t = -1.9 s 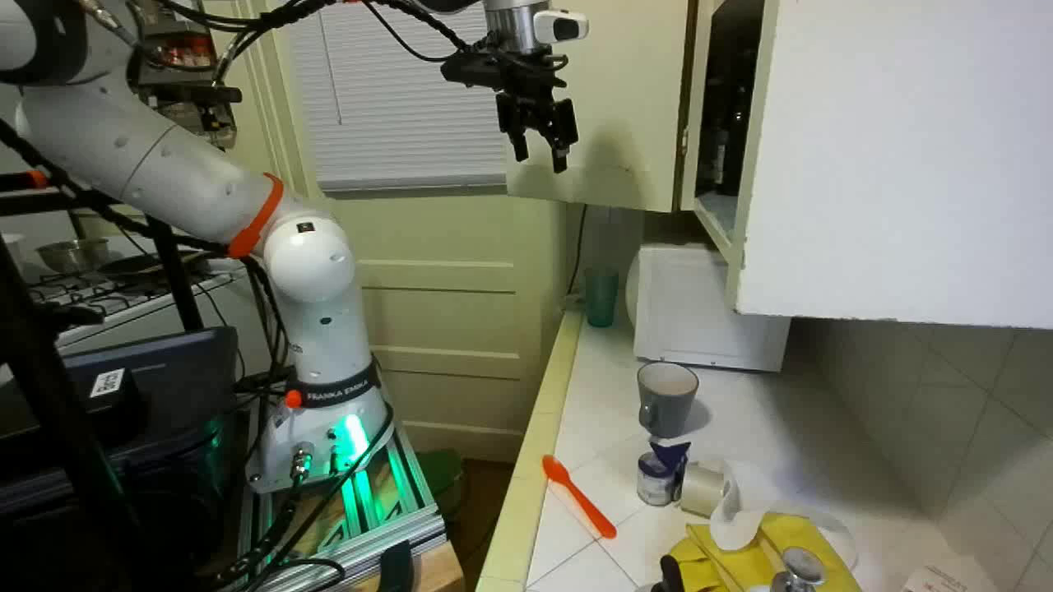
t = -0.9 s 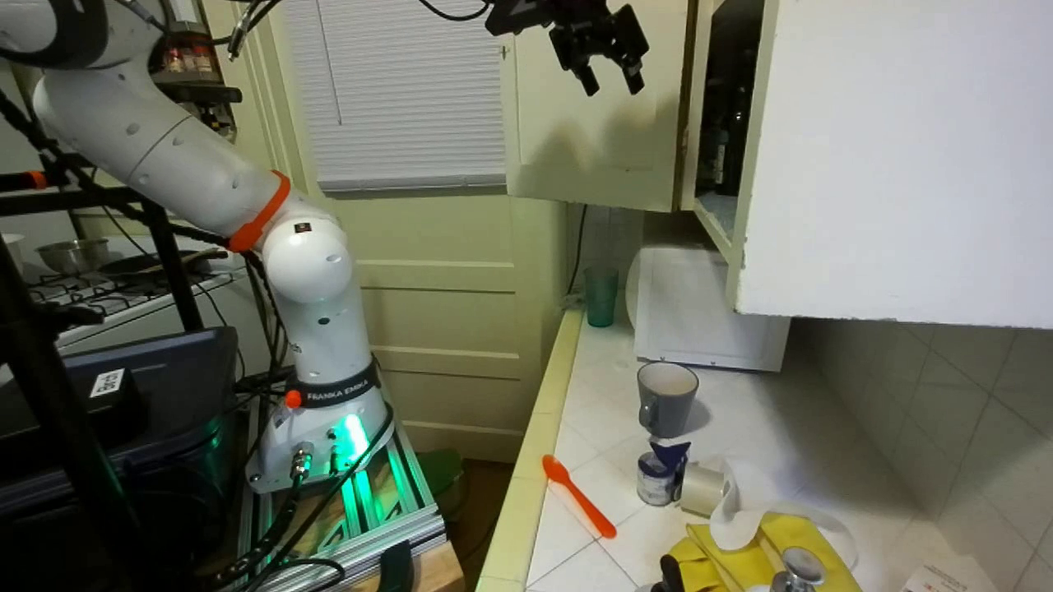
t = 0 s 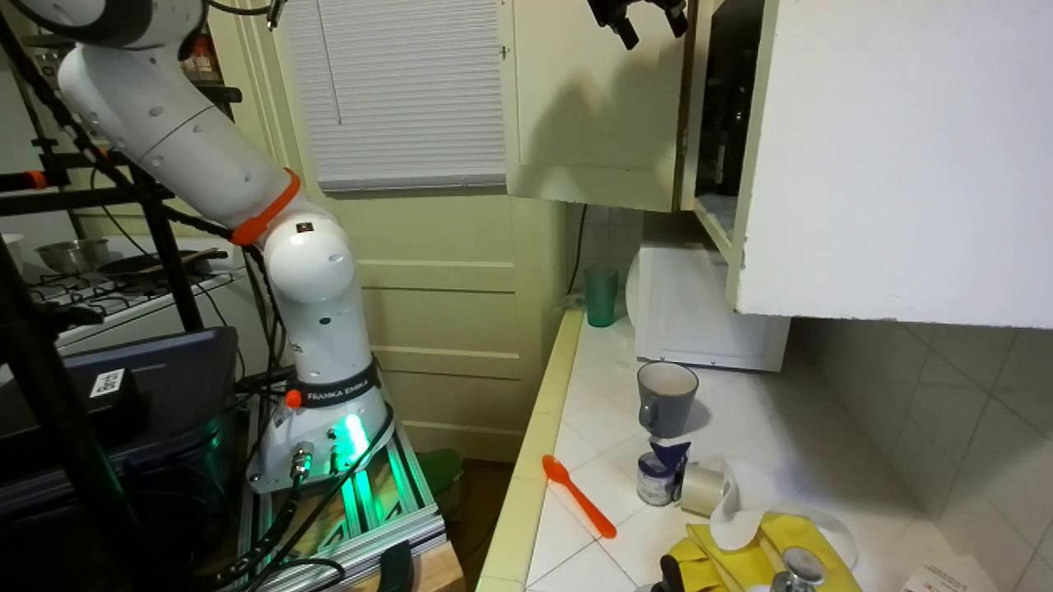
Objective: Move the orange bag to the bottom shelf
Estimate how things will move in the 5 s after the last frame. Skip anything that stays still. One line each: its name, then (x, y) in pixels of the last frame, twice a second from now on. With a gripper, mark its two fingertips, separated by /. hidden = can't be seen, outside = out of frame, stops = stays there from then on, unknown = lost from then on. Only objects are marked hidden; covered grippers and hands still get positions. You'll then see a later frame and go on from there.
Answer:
gripper: (683, 33)/(637, 46) (693, 6)/(647, 22) outside outside outside outside outside outside outside outside outside

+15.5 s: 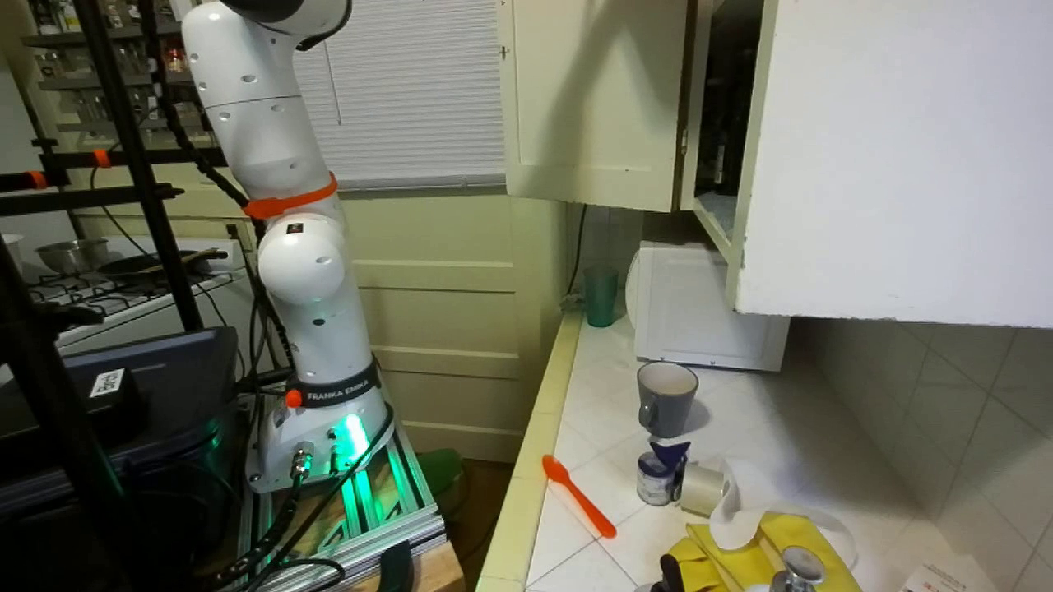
orange paper bag: hidden hidden hidden hidden (642, 3) (646, 16) (653, 37) (667, 60) (697, 80) (719, 100) (726, 114)
gripper: outside outside outside outside outside outside (655, 55)/(639, 55) (667, 94)/(651, 94) (696, 122)/(681, 121) (717, 144)/(704, 143) (730, 166)/(718, 163)

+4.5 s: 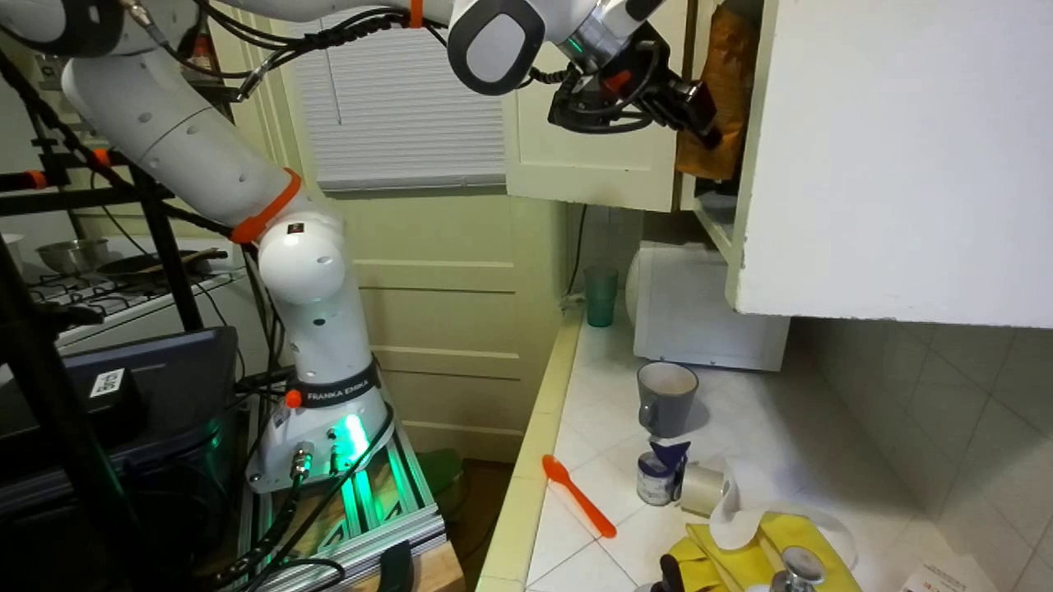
orange paper bag: (719, 99) (726, 113) (733, 127) (742, 140) (748, 146) stops
gripper: (716, 143)/(702, 142) (730, 164)/(718, 161) (729, 179)/(718, 175) (745, 180)/(734, 176) (757, 185)/(734, 177) (758, 175)/(728, 164) (763, 160)/(733, 149) (743, 151)/(714, 139) (725, 136)/(698, 126) (707, 127)/(683, 119) (692, 125)/(672, 117)

